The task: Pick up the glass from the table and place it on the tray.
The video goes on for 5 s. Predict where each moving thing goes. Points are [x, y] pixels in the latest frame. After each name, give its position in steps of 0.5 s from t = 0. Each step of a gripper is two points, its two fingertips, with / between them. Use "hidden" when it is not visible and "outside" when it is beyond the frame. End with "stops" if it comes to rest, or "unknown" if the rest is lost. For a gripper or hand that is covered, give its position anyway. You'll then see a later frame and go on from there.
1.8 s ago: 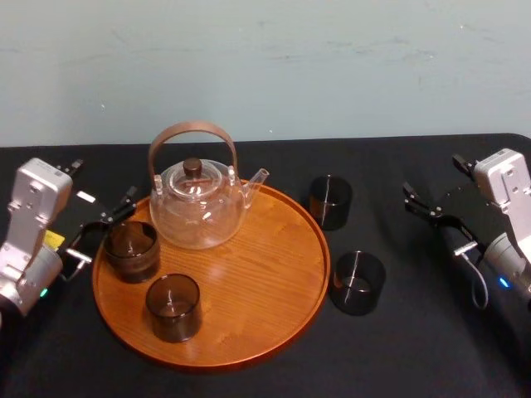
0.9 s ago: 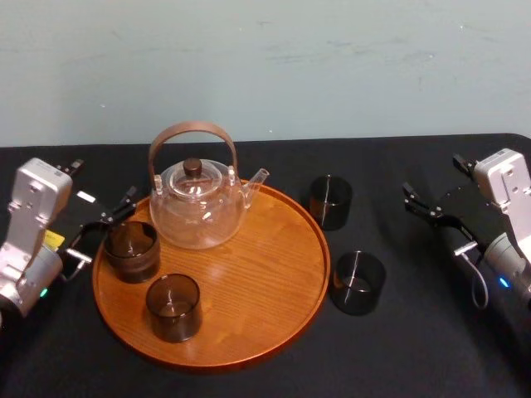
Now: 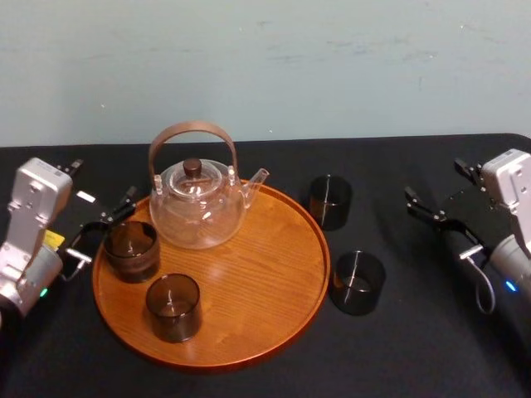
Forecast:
robot's right gripper: [410, 187]/[457, 162] [416, 213]/[460, 187] [415, 269]/[455, 239] [400, 302]/[435, 268] [387, 308]/[421, 273] [371, 303]/[404, 269] [365, 302]/[397, 268] [352, 299]/[383, 265] [347, 290]/[378, 257] [339, 285]/[369, 252] [340, 284]/[368, 252]

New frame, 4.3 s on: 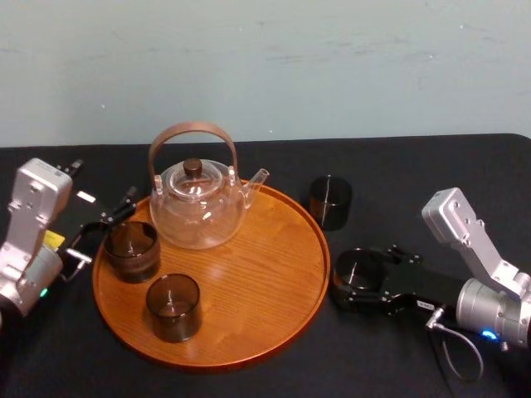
dark tinted glass: [358, 280] [358, 280] [359, 279] [361, 273] [363, 249] [345, 235] [308, 247] [279, 261] [261, 277] [257, 287] [257, 293]
robot's right gripper: [341, 285]/[372, 252] [339, 285]/[369, 252] [341, 283]/[368, 253] [344, 281]/[371, 250] [349, 252]/[377, 219] [329, 241]/[355, 204] [289, 257]/[311, 216] [259, 273]/[280, 229] [244, 289]/[263, 244] [241, 298]/[259, 255] [241, 303]/[259, 262]

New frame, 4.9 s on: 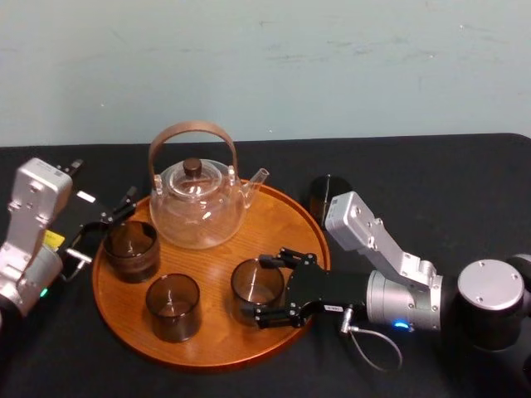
robot's right gripper: [241, 303]/[259, 261] [241, 306]/[260, 264] [241, 308]/[261, 262] [242, 308]/[262, 262] [274, 312]/[292, 264] [322, 288]/[346, 244] [359, 240]/[393, 210] [364, 228]/[400, 205] [356, 216]/[391, 195] [343, 209]/[377, 187] [333, 205]/[367, 182]

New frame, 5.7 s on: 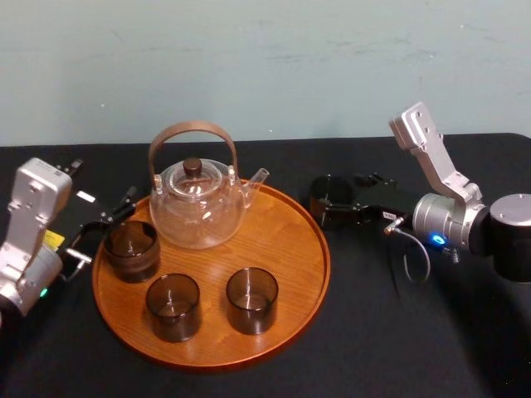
dark tinted glass: [330, 202] [330, 202] [330, 202] [330, 202] [330, 202] [330, 202] [330, 201] [330, 198] [328, 179] [313, 193] [299, 207]
robot's right gripper: [322, 200]/[356, 179] [317, 194]/[350, 173] [314, 195]/[347, 174] [313, 197]/[345, 176] [313, 200]/[345, 179] [313, 199]/[345, 179] [314, 198]/[344, 180] [315, 194]/[344, 176] [313, 177]/[343, 155] [295, 200]/[323, 170] [280, 217]/[306, 185]

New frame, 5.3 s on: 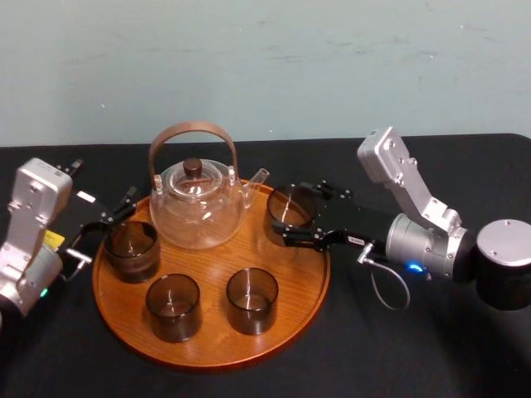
dark tinted glass: [290, 216] [285, 231] [286, 236] [286, 237] [284, 240] stops
robot's right gripper: [274, 221]/[301, 189] [270, 235]/[295, 204] [270, 241]/[295, 210] [270, 241]/[295, 210] [269, 243]/[297, 208] [274, 243]/[302, 208] [302, 245]/[330, 207] [344, 214]/[381, 181] [369, 184]/[414, 163] [377, 181]/[423, 163] [376, 186]/[421, 168]

